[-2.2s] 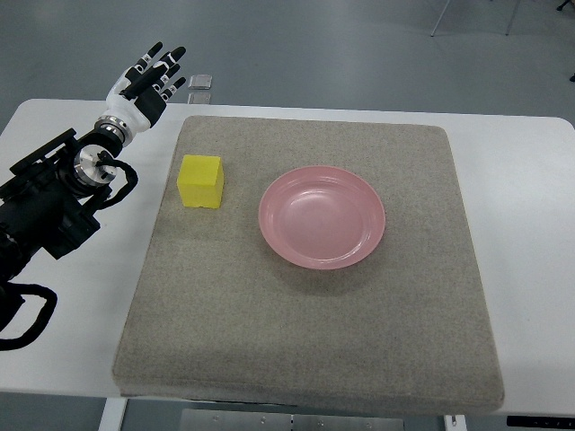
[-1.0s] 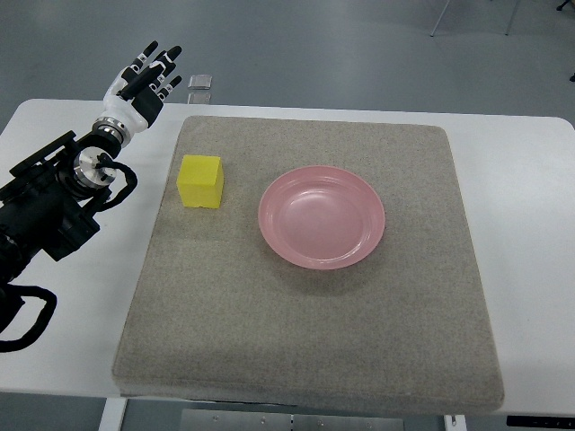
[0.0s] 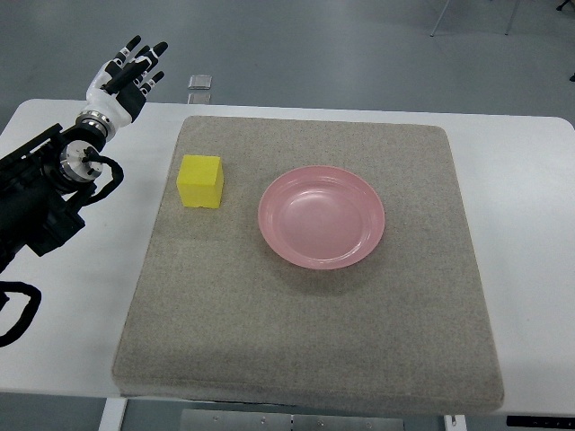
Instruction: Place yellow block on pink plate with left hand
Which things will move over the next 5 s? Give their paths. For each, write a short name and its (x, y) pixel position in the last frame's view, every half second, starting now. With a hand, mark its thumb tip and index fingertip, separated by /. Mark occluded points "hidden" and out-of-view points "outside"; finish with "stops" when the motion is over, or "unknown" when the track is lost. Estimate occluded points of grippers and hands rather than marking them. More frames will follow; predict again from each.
yellow block: (200, 181) (200, 181) (200, 181) (200, 181) (200, 181) (200, 181) (200, 181) (200, 181) (200, 181) (202, 183) (219, 170)
black and white robot hand: (166, 44)/(139, 37) (180, 77)/(168, 51) (194, 110)/(197, 65) (201, 141)/(219, 80) (179, 160)/(208, 103) (165, 179)/(203, 124) (182, 192)/(221, 139) (192, 199)/(231, 149) (199, 196)/(235, 154) (207, 192)/(227, 170) (224, 177)/(240, 160)

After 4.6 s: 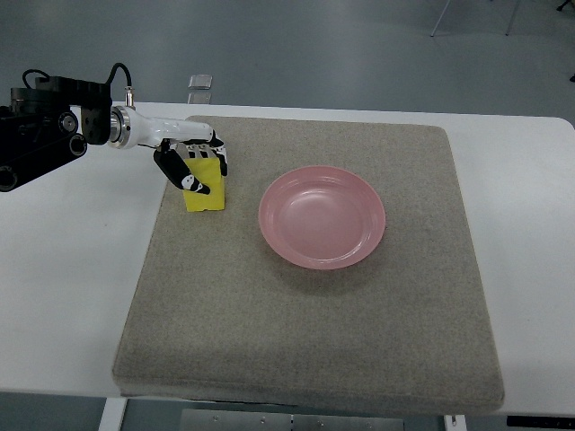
yellow block: (203, 184) (224, 166) (254, 166) (292, 186) (312, 196) (321, 205) (319, 205) (317, 203) (313, 200) stops
black and white robot hand: (209, 191)/(225, 174) (229, 173)/(245, 156) (258, 174)/(276, 157) (294, 195)/(314, 179) (316, 205)/(335, 190) (325, 214)/(344, 198) (321, 217)/(352, 191) (307, 212)/(359, 162) (267, 159)/(307, 100) (243, 126)/(252, 64) (234, 97)/(215, 47)

